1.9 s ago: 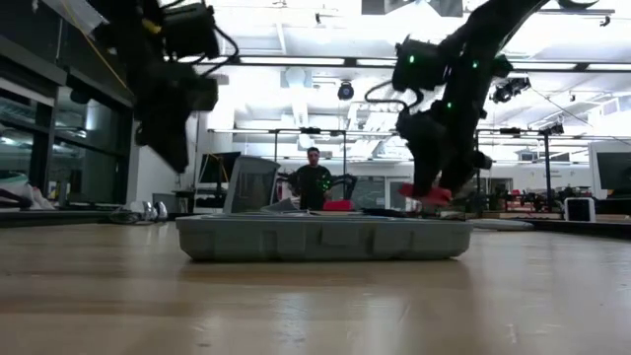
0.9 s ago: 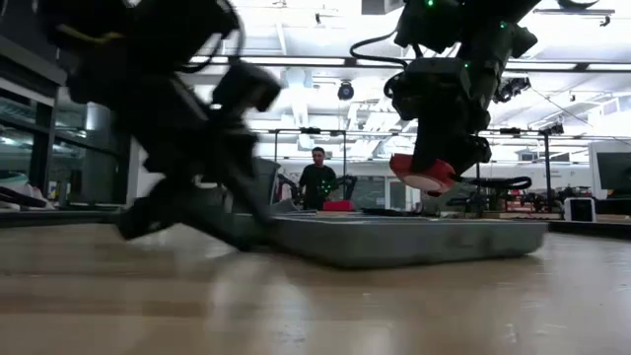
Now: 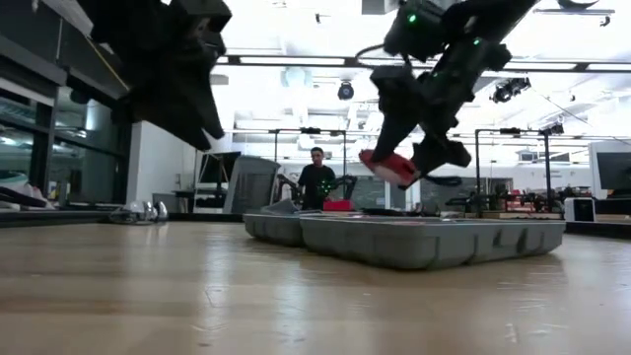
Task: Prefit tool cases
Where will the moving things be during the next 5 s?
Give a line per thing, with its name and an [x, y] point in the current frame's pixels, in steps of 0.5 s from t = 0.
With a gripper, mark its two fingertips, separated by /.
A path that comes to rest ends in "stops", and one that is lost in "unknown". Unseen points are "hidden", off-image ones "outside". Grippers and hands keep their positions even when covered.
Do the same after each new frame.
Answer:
red tape measure: [389, 168] [359, 185] [366, 200] [367, 201] [372, 205] [378, 208] [380, 214] [383, 214] [383, 214] [387, 214] [390, 216]
grey plastic tool case: [402, 241] [402, 241] [402, 241] [402, 241] [407, 241] [413, 241] [415, 240] [417, 240] [417, 240] [422, 239] [425, 239]
robot's left gripper: [209, 150]/[221, 139] [196, 151]/[205, 143] [183, 157]/[192, 149] stops
robot's right gripper: [377, 163]/[398, 185] [350, 188]/[373, 199] [360, 206]/[383, 212] [360, 206]/[383, 212] [361, 214]/[384, 219] [369, 215]/[395, 220] [369, 214]/[398, 218] [373, 189]/[388, 192] [369, 188]/[370, 189] [377, 214]/[377, 214] [379, 186]/[379, 186]

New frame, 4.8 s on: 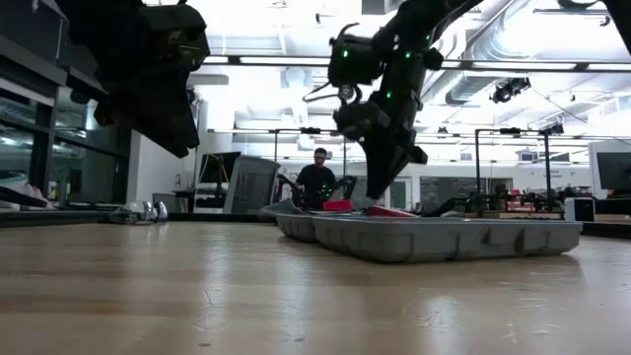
robot's left gripper: [186, 156]/[196, 148] [187, 156]/[197, 148] [183, 155]/[193, 147] [175, 151]/[185, 141] [171, 153]/[181, 142] [172, 152]/[183, 142] [169, 154]/[179, 144] [163, 155]/[173, 143] stops
robot's right gripper: [373, 198]/[373, 198] [389, 218]/[389, 218] [360, 176]/[360, 176] [270, 104]/[270, 104] [317, 123]/[317, 123] [336, 175]/[336, 175] [334, 107]/[334, 107] [359, 75]/[359, 75] stops

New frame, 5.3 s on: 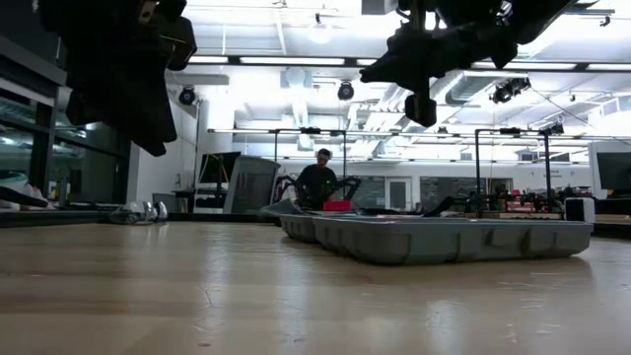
robot's left gripper: [162, 155]/[172, 143] [162, 155]/[172, 143] [162, 155]/[172, 143] [195, 145]/[209, 133] [265, 123]/[277, 110] [260, 144]/[271, 138] [277, 138]/[286, 129] [294, 100]/[300, 85] [287, 99]/[294, 83] [287, 100]/[293, 85] [284, 103]/[291, 88]
robot's right gripper: [363, 76]/[363, 76] [363, 76]/[363, 76] [364, 78]/[364, 78] [367, 82]/[367, 82] [370, 96]/[370, 96] [367, 109]/[367, 109] [367, 111]/[367, 111] [350, 131]/[350, 131] [328, 201]/[328, 201] [322, 118]/[322, 118] [324, 180]/[324, 180]

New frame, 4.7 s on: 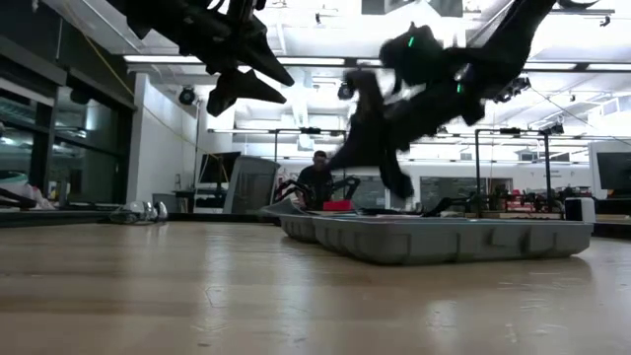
grey plastic tool case: [432, 239] [432, 239] [432, 239] [432, 239] [434, 239] [439, 240] [444, 240] [457, 243] [463, 243] [472, 245] [470, 245]
robot's left gripper: [287, 101]/[293, 86] [287, 104]/[293, 90] [301, 172]/[307, 160] [332, 195]/[338, 185] [323, 222]/[328, 212] [340, 217]/[343, 206] [345, 221]/[348, 213] [349, 213]/[350, 212] [349, 216]/[351, 208] [356, 222]/[359, 207] [357, 229]/[359, 224]
robot's right gripper: [323, 167]/[323, 167] [331, 126]/[331, 126] [441, 167]/[441, 167] [500, 164]/[500, 164] [550, 161]/[550, 161] stops

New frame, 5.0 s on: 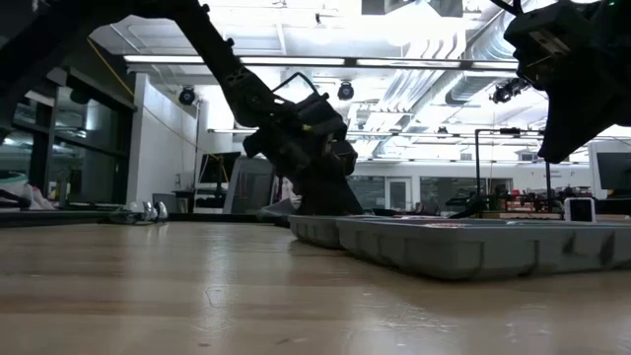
red tape measure: hidden [389, 207] [385, 194] [381, 177] [385, 158] [402, 158] hidden hidden hidden hidden hidden
grey plastic tool case: [473, 246] [424, 235] [400, 223] [384, 211] [370, 194] [355, 183] [347, 198] [339, 213] [343, 215] [341, 216] [331, 215]
robot's left gripper: [357, 229]/[359, 223] [344, 207]/[344, 207] [330, 170]/[330, 170] [338, 153]/[338, 153] [344, 123]/[344, 123] [360, 139]/[360, 139] [346, 167]/[347, 164] [335, 161]/[336, 157] [296, 197]/[296, 196] [282, 122]/[282, 122] [202, 117]/[202, 117]
robot's right gripper: [548, 162]/[548, 162] [575, 163]/[575, 163] [522, 217]/[522, 217] [490, 243]/[490, 243] [473, 239]/[473, 239] [433, 223]/[433, 223] [413, 212]/[413, 212] [388, 166]/[388, 166] [388, 195]/[388, 195] [387, 130]/[387, 130] [448, 99]/[448, 99]

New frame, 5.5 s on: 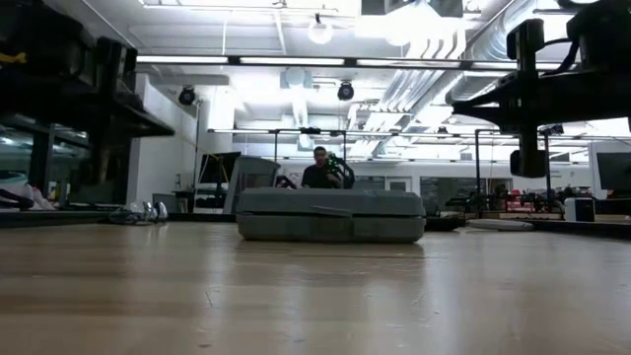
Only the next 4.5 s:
robot's left gripper: [173, 136]/[173, 135] [181, 78]/[181, 77] [167, 109]/[167, 109] stops
robot's right gripper: [453, 109]/[453, 109] [456, 96]/[456, 96] [472, 134]/[472, 134] [508, 202]/[508, 202] [512, 209]/[512, 209] stops

